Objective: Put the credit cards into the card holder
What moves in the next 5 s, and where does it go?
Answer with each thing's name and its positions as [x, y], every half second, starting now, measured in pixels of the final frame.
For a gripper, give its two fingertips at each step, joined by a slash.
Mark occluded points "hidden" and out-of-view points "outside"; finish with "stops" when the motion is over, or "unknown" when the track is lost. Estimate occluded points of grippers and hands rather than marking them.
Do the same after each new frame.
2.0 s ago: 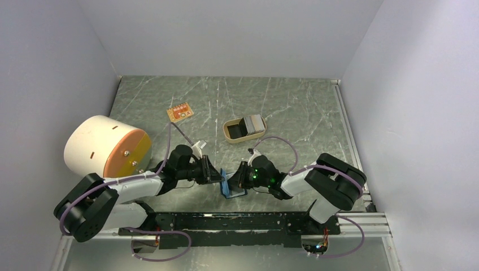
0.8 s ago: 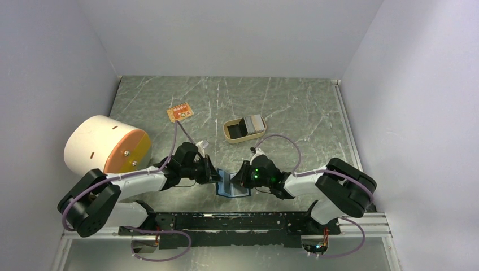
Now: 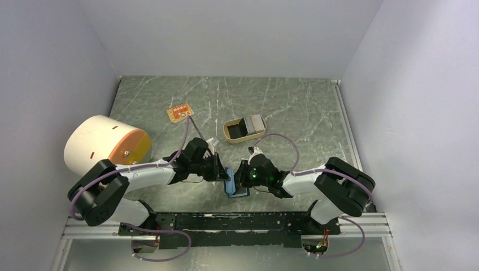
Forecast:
robot's left gripper: [230, 179]/[230, 179] [233, 178]/[233, 178] [232, 178]/[233, 178] [225, 181]/[227, 181] [222, 184]/[225, 183] stops
robot's right gripper: [229, 181]/[231, 181] [240, 177]/[244, 177] [247, 170]/[254, 170] [245, 141]/[259, 141] [241, 124]/[257, 122] [244, 127]/[259, 123] [244, 127]/[258, 122] [247, 126]/[258, 122] [249, 125]/[255, 123] [250, 123]/[252, 122] [245, 121]/[245, 121]

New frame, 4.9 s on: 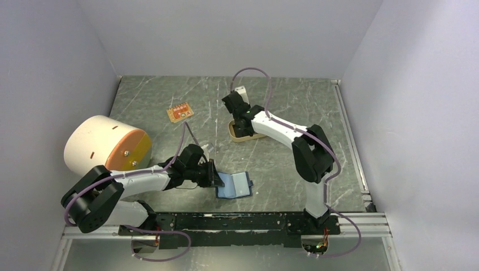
robot's right gripper: [246, 121]/[246, 121] [244, 137]/[244, 137] [241, 165]/[241, 165] [241, 174]/[241, 174] [241, 178]/[241, 178] [239, 181]/[239, 181] [239, 183]/[239, 183] [237, 182]/[237, 182] [239, 177]/[239, 177] [238, 179]/[238, 179] [237, 181]/[240, 181]

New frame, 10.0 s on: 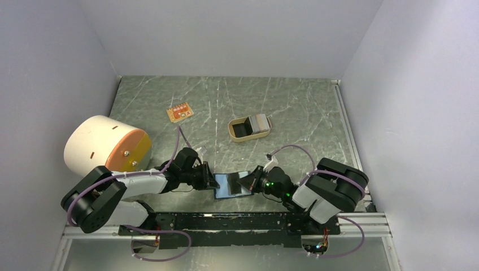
black credit card: [234, 183] [234, 184] [232, 185] [232, 185] [232, 185] [234, 185] [234, 186] [228, 188] [224, 189] [222, 185] [219, 181]
robot's left gripper: [217, 187]/[219, 186] [217, 186]/[219, 186] [218, 186]/[220, 185] [220, 185]/[223, 184] [222, 185]/[224, 184] [223, 184]/[223, 184] [223, 184]/[224, 184] [222, 185]/[224, 184] [222, 185]/[224, 184] [222, 181]/[222, 181] [220, 175]/[220, 175]
robot's right gripper: [238, 181]/[238, 181] [238, 182]/[238, 182] [235, 182]/[236, 182] [234, 181]/[238, 182] [231, 182]/[236, 184] [232, 182]/[239, 183] [231, 182]/[239, 183] [227, 185]/[231, 186] [225, 188]/[229, 188] [229, 184]/[235, 185] [241, 183]/[249, 184]

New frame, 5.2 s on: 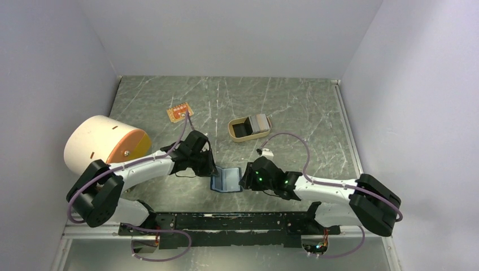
robot's left gripper: [217, 175]/[219, 174] [224, 174]/[227, 173] [224, 174]/[228, 173] [229, 172]/[233, 171] [232, 174]/[237, 172] [232, 172]/[233, 172] [223, 172]/[225, 172] stops
robot's right gripper: [240, 183]/[247, 183] [229, 182]/[235, 182] [235, 178]/[242, 177] [242, 166]/[250, 165] [241, 179]/[250, 179] [237, 181]/[245, 182] [229, 183]/[234, 183] [231, 180]/[238, 177] [230, 180]/[234, 178] [229, 181]/[231, 179] [226, 181]/[228, 178]

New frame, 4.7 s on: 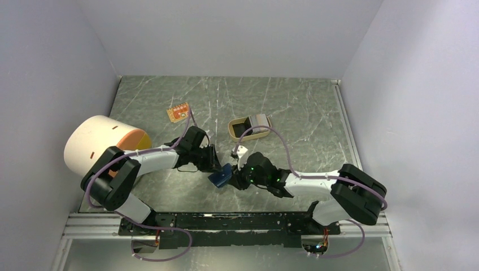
blue card holder: [222, 175] [222, 177] [226, 179] [230, 182] [238, 188] [243, 190] [243, 189] [241, 189] [239, 189] stops
robot's left gripper: [220, 171]/[222, 170] [219, 172]/[222, 172] [220, 174]/[223, 173] [224, 182]/[227, 181] [225, 180]/[227, 178] [220, 177]/[223, 175] [230, 179]/[234, 179] [230, 187]/[233, 186] [230, 188]/[233, 187] [231, 188]/[233, 187] [230, 183]/[232, 182]
robot's right gripper: [227, 182]/[230, 179] [225, 179]/[226, 176] [225, 177]/[227, 173] [224, 176]/[225, 173] [229, 182]/[230, 181] [227, 171]/[234, 165] [242, 182]/[254, 185] [243, 185]/[251, 190] [239, 179]/[245, 183] [236, 179]/[239, 180] [235, 181]/[238, 182]

